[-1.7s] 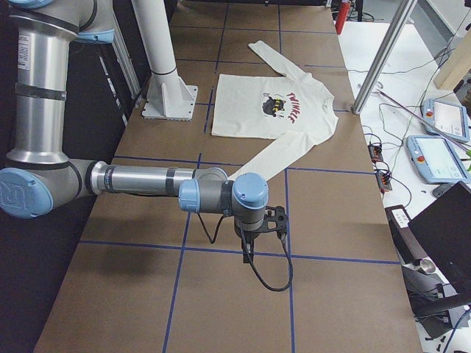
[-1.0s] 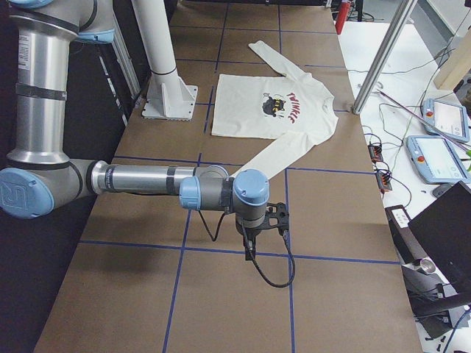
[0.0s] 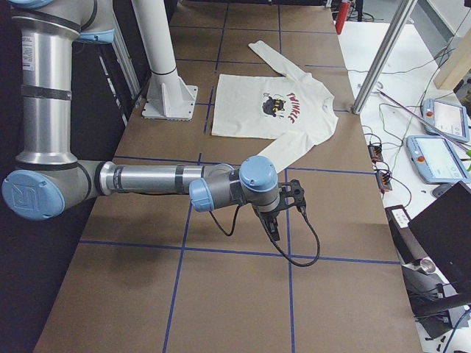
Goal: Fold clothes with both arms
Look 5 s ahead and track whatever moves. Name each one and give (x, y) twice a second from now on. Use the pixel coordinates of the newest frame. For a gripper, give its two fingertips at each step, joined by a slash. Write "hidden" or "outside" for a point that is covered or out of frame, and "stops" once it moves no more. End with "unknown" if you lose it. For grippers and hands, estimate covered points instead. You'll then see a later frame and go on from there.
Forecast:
robot's right gripper: (268, 209)/(274, 235) (262, 193)/(266, 217) (247, 189)/(246, 209) (240, 186)/(237, 201) (240, 188)/(238, 198) (240, 189)/(238, 199) (241, 190)/(239, 200) (242, 190)/(240, 199) (245, 189)/(243, 198) (244, 193)/(244, 194) (247, 174)/(247, 174)

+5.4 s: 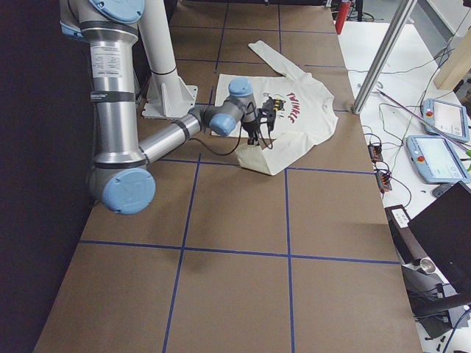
robot's left gripper: (272, 1)/(266, 6) (271, 1)/(265, 6) (271, 1)/(265, 6) (270, 1)/(265, 7) (271, 2)/(265, 7) outside/(278, 3) outside/(280, 1) (273, 13)/(263, 19) (261, 27)/(251, 34) (258, 35)/(248, 42) (256, 40)/(246, 46)
robot's right gripper: (261, 137)/(261, 137) (283, 81)/(283, 81) (296, 58)/(296, 58) (294, 59)/(294, 59) (297, 50)/(295, 55) (307, 42)/(302, 53) (319, 67)/(317, 80) (319, 113)/(323, 129) (301, 143)/(307, 161) (297, 145)/(303, 164) (297, 146)/(303, 164)

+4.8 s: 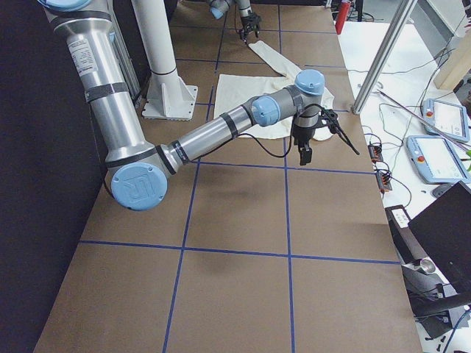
robot's left gripper: (256, 38)/(247, 45) (255, 41)/(245, 47) (254, 42)/(246, 47) (251, 45)/(250, 46) (256, 44)/(256, 44) (280, 38)/(280, 38) (300, 39)/(300, 39) (300, 69)/(300, 69) (289, 98)/(289, 98) (287, 102)/(284, 108) (296, 86)/(289, 94)
robot's right gripper: (297, 145)/(302, 164) (297, 146)/(303, 164) (297, 146)/(302, 164) (297, 146)/(302, 164) (296, 146)/(302, 164) (296, 147)/(301, 166) (296, 148)/(301, 167) (295, 149)/(300, 168) (294, 149)/(299, 169) (295, 148)/(300, 167) (299, 136)/(307, 154)

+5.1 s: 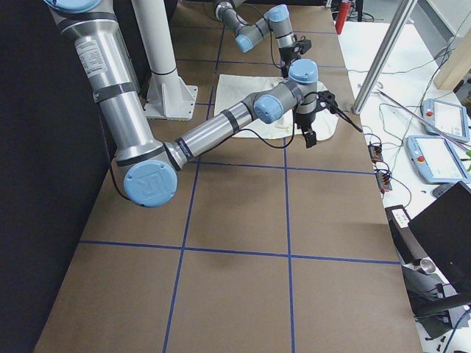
robot's left gripper: (299, 81)/(291, 89) (312, 53)/(302, 61) (316, 37)/(304, 44) stops
robot's right gripper: (300, 131)/(308, 149) (297, 107)/(305, 121) (290, 98)/(296, 107) (285, 97)/(292, 104) (284, 100)/(290, 105) (283, 105)/(288, 107) (282, 107)/(286, 109) (292, 108)/(292, 108) (304, 115)/(305, 115) (311, 118)/(311, 119) (312, 118)/(315, 119)

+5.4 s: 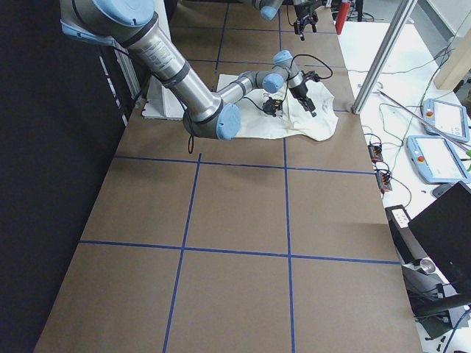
robot's left gripper: (314, 34)/(303, 41) (314, 33)/(303, 41) (314, 34)/(303, 41) (313, 33)/(302, 41) (312, 33)/(302, 41) (303, 37)/(294, 44) (269, 51)/(264, 55) (239, 67)/(237, 71) (227, 73)/(227, 76) stops
robot's right gripper: (308, 112)/(314, 117) (298, 118)/(305, 123) (293, 125)/(299, 128) (297, 127)/(303, 131) (301, 131)/(308, 135) (291, 115)/(298, 126) (265, 107)/(263, 122) (237, 102)/(230, 116) (231, 102)/(224, 117) stops

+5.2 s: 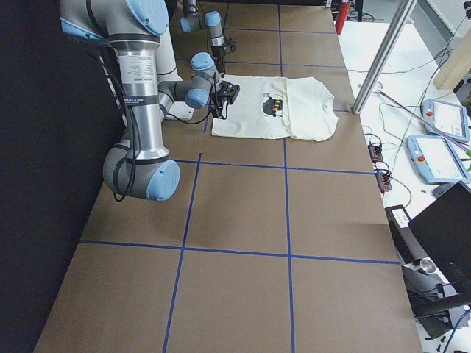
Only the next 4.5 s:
robot's right gripper: (231, 104)/(223, 118) (230, 105)/(223, 119) (228, 109)/(221, 122) (217, 121)/(210, 132) (211, 126)/(205, 135) (212, 128)/(207, 135) (214, 131)/(210, 137) (216, 130)/(212, 135) (217, 131)/(215, 134) (217, 133)/(217, 133)

